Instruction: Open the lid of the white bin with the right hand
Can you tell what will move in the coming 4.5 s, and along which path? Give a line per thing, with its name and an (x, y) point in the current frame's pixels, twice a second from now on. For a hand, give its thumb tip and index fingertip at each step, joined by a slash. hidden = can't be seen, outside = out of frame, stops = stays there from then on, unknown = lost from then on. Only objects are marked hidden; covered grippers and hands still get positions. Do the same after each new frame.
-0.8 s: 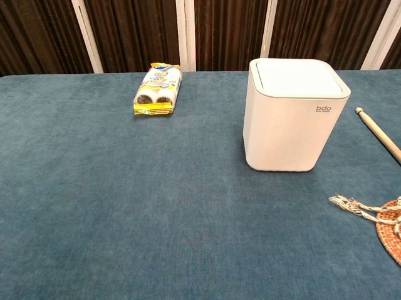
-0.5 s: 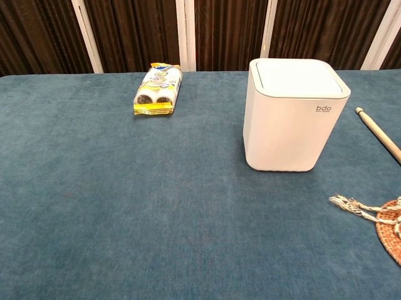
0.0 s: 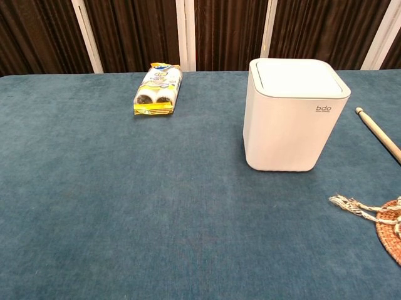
white bin with hinged lid: (292, 113) (292, 113) (292, 113) (292, 113) (292, 113) (292, 113) (293, 114) (293, 102) (293, 94) (293, 94)
five-fingered robot hand: outside outside outside (400, 100)/(355, 77) (378, 99)/(327, 81) (358, 99)/(304, 85) (359, 96)/(306, 85) outside outside outside

